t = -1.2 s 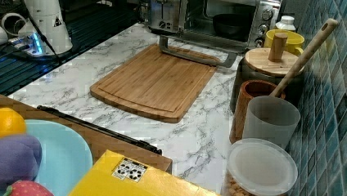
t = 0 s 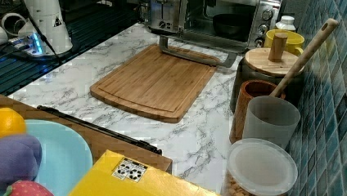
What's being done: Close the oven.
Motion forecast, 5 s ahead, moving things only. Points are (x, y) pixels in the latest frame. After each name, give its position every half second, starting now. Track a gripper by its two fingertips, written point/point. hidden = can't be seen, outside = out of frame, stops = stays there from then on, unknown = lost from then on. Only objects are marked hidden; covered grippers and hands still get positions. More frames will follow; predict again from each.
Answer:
glass toaster oven door: (203, 49) (203, 49) (203, 49) (203, 49) (203, 49) (203, 49) (203, 49) (203, 49) (203, 49) (205, 45) (208, 37)
black robot gripper: outside outside (189, 49)/(192, 49) (186, 57)/(189, 57) (185, 58)/(189, 59) (186, 56)/(190, 57) (187, 55)/(191, 55) (188, 53)/(192, 54) (189, 52)/(192, 53) (192, 44)/(196, 45) (197, 32)/(201, 32)

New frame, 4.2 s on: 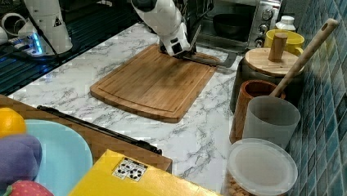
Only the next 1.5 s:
glass toaster oven door: (203, 49) (206, 42) (209, 34) (212, 26)
black robot gripper: (189, 52)/(193, 53) (194, 39)/(198, 40) (199, 27)/(204, 27) (204, 14)/(209, 15)

